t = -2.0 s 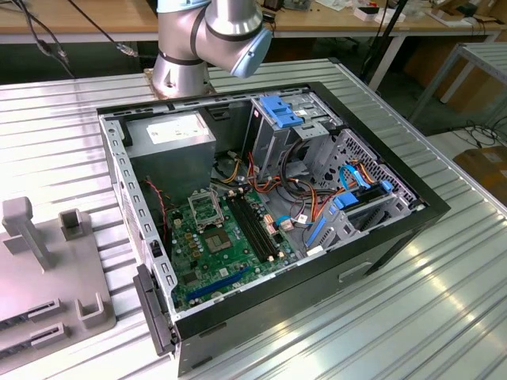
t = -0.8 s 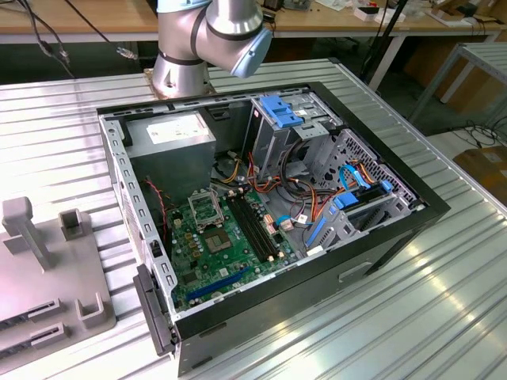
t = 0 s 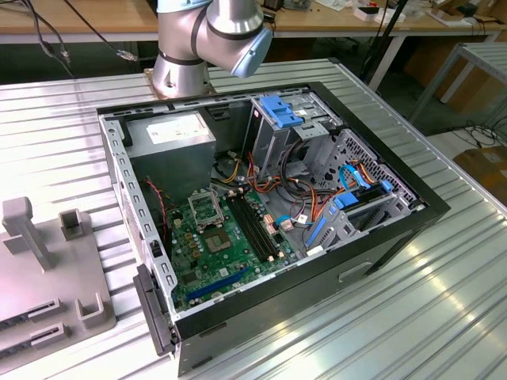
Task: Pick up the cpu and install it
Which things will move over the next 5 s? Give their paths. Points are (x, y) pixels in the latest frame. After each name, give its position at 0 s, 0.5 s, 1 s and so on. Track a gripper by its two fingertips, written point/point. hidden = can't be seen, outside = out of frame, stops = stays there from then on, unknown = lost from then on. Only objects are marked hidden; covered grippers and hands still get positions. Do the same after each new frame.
gripper: outside outside outside outside outside outside outside outside outside (2, 191)/outside (13, 189)/outside

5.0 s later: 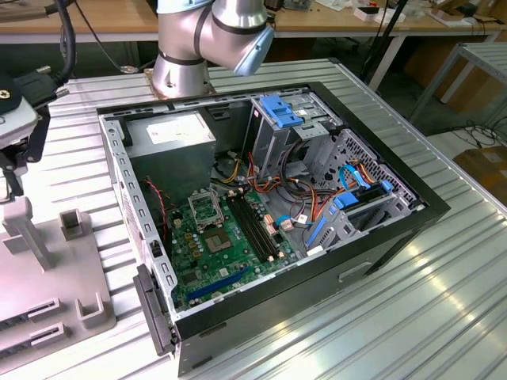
square silver CPU: (0, 192) (3, 190) (11, 188) (21, 186) (33, 184) (46, 181) (58, 179) (69, 176) (80, 174) (90, 172) (99, 170)
gripper: (13, 189)/outside (23, 187)/outside (33, 185)/outside (42, 183)/outside (52, 181)/(9, 190) (64, 179)/(22, 187) (75, 177)/(34, 185) (88, 174)/(48, 182) (99, 172)/(61, 179) (108, 170)/(70, 177) (117, 168)/(80, 175)

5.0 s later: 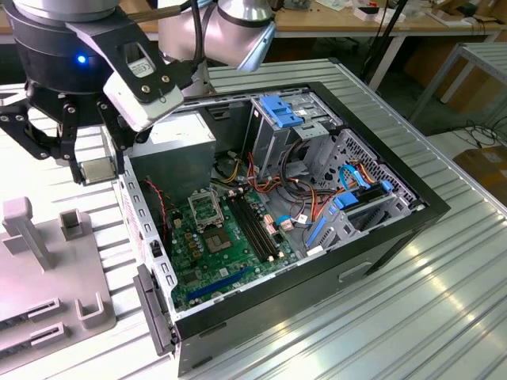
square silver CPU: (99, 170) (109, 168) (120, 166) (131, 164) (139, 162) (148, 160) (156, 159) (162, 158) (162, 158) (163, 157) (166, 157)
gripper: (117, 168)/(80, 175) (128, 166)/(93, 173) (138, 164)/(104, 171) (147, 162)/(113, 169) (156, 161)/(124, 167) (165, 159)/(133, 165) (175, 157)/(144, 163) (176, 157)/(145, 163) (176, 157)/(145, 163) (177, 157)/(146, 162) (180, 156)/(149, 162)

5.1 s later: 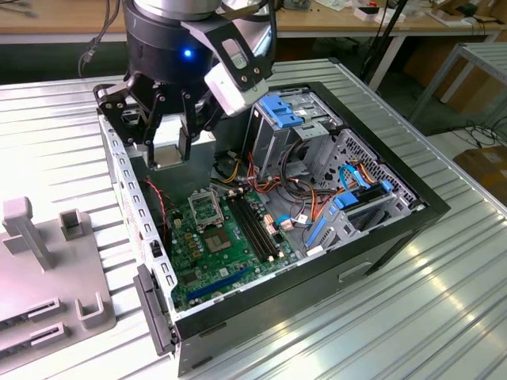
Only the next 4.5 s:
square silver CPU: (167, 157) (173, 156) (178, 154) (182, 153) (183, 153) (183, 153) (185, 152) (194, 151) (198, 150) (201, 150)
gripper: (182, 156)/(151, 161) (187, 155)/(157, 160) (192, 154)/(162, 159) (195, 153)/(166, 159) (196, 153)/(166, 158) (196, 153)/(167, 158) (198, 152)/(168, 158) (207, 151)/(179, 156) (211, 150)/(183, 155) (212, 150)/(184, 155)

